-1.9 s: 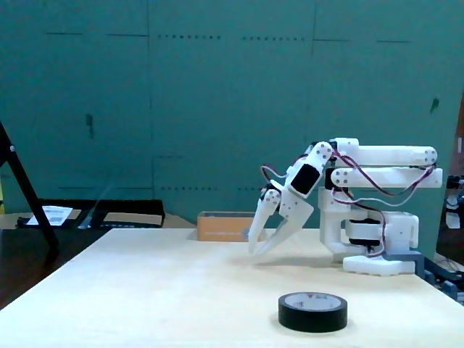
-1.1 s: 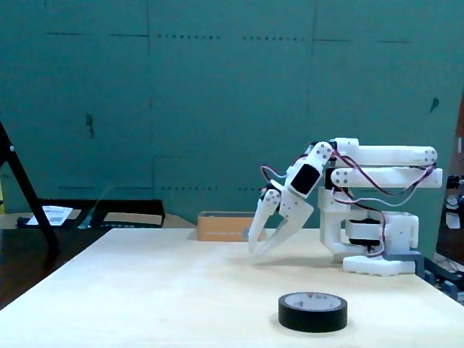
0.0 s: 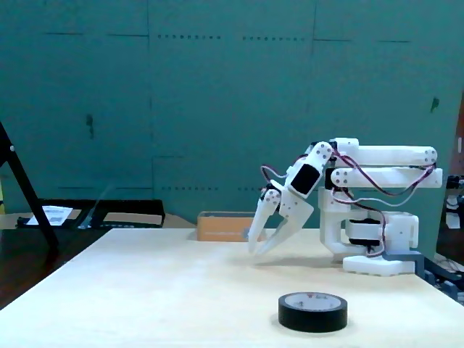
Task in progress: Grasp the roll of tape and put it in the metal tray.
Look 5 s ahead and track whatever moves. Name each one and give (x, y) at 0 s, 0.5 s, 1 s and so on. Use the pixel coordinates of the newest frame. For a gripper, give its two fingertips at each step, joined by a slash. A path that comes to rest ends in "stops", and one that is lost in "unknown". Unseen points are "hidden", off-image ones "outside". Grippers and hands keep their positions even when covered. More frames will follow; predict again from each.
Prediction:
white robot gripper: (251, 252)/(257, 254) (251, 252)/(257, 254) (251, 252)/(257, 254) (251, 252)/(257, 254) (251, 252)/(257, 254) (251, 252)/(257, 254) (250, 252)/(257, 254) (244, 115)/(245, 122) (236, 148)/(241, 154) (313, 212)/(319, 213) (352, 265)/(355, 262)

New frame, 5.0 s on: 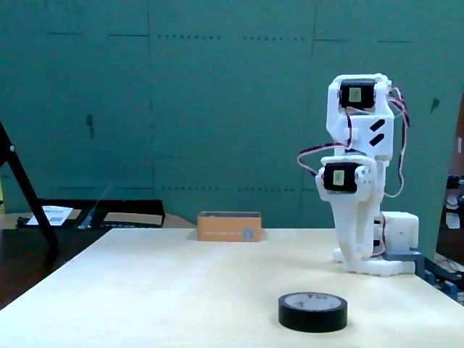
black tape roll: (312, 312) (312, 312) (312, 312) (310, 311) (305, 310) (299, 309) (279, 279) (260, 249) (218, 212) (188, 184) (210, 196)
white robot gripper: (352, 265)/(355, 262) (349, 288)/(354, 284) (317, 290)/(332, 284) (298, 294)/(319, 287) (299, 301)/(322, 292) (301, 308)/(324, 298) (286, 277)/(307, 271) (270, 245)/(289, 244) (227, 211)/(242, 213) (197, 185)/(208, 190) (217, 194)/(227, 199)

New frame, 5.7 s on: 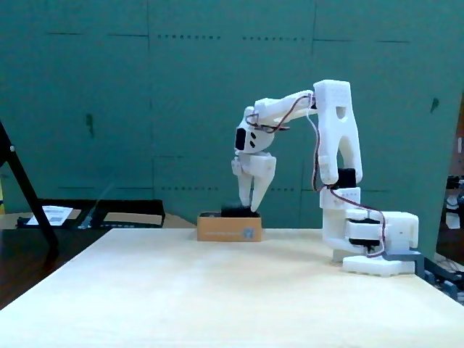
white robot gripper: (245, 207)/(253, 211) (234, 207)/(241, 210) (204, 200)/(209, 202) (195, 198)/(201, 201) (233, 222)/(238, 224) (257, 242)/(262, 245) (259, 253)/(265, 256) stops

